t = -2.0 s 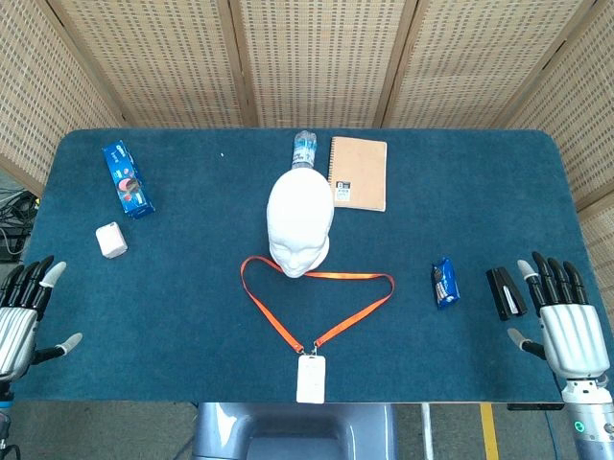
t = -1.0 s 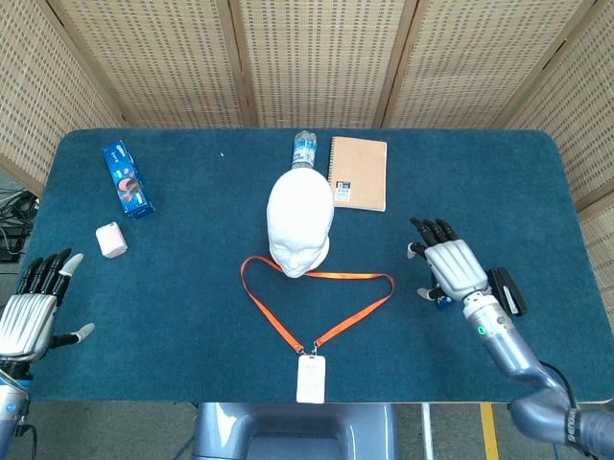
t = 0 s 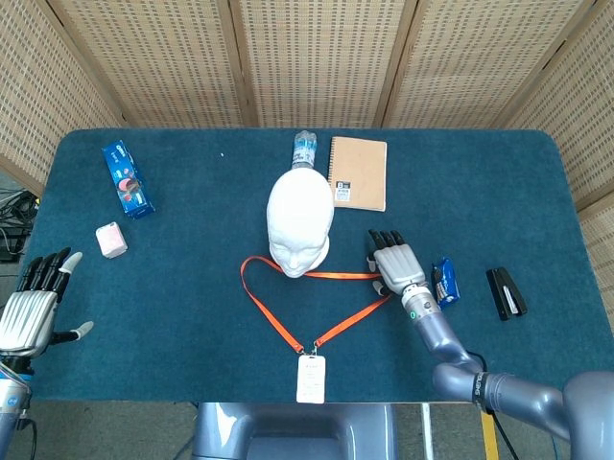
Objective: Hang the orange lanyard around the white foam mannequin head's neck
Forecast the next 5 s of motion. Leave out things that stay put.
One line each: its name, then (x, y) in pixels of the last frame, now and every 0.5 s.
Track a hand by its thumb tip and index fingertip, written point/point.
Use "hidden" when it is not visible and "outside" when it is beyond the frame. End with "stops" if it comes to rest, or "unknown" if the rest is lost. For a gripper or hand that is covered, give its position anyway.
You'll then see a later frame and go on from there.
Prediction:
orange lanyard with white badge: (314, 324) (315, 325) (314, 325) (313, 324) (313, 324) (313, 324) (313, 325) (311, 328) (306, 329) (301, 308) (302, 245)
left robot hand: (91, 323)/(81, 253) (92, 324)/(82, 254) (111, 320)/(107, 251) (175, 294)/(185, 241) (233, 264)/(241, 244) (249, 261)/(254, 249) (253, 264)/(256, 255) (248, 270)/(249, 264) (234, 275)/(232, 269) (229, 261)/(226, 255) (227, 216)/(222, 212)
right robot hand: (374, 284)/(372, 269) (381, 282)/(381, 274) (380, 281)/(381, 275) (378, 279)/(379, 272) (376, 275)/(377, 270) (374, 274)/(375, 268) (374, 275)/(375, 269) (371, 280)/(372, 275) (361, 284)/(362, 277) (350, 262)/(350, 253) (355, 212)/(357, 204)

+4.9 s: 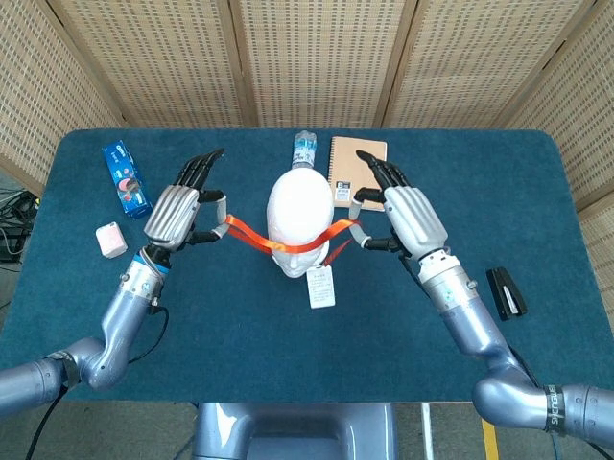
orange lanyard with white badge: (301, 255) (304, 219) (304, 207) (294, 235) (290, 238) (289, 240) (289, 240) (289, 240) (289, 240) (290, 241) (290, 250)
left robot hand: (227, 226)/(223, 221) (225, 190)/(219, 186) (231, 183)/(224, 165) (231, 194)/(215, 122) (184, 219)/(170, 144) (131, 265)/(114, 191) (107, 283)/(88, 211) (102, 285)/(82, 215) stops
right robot hand: (351, 227)/(352, 218) (367, 171)/(369, 165) (384, 168)/(394, 137) (399, 184)/(422, 120) (442, 209)/(448, 159) (440, 260)/(429, 222) (388, 285)/(371, 253) (352, 291)/(338, 261) (346, 288)/(334, 260) (347, 298)/(333, 270) (349, 319)/(331, 294)

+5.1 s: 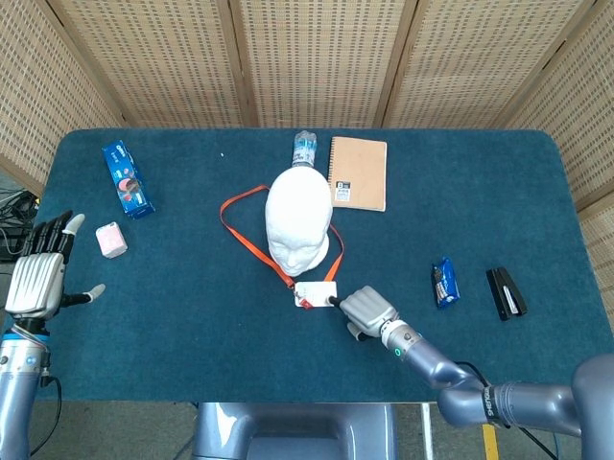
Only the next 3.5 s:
orange lanyard with white badge: (290, 253) (290, 255) (290, 255) (290, 256) (292, 267) (297, 280) (304, 290) (305, 290)
right robot hand: (349, 325)/(330, 300) (347, 333)/(324, 309) (340, 316)/(321, 291) (339, 316)/(321, 291) (347, 336)/(326, 311) (351, 370)/(327, 347) (358, 376)/(335, 356) (383, 321)/(361, 301)

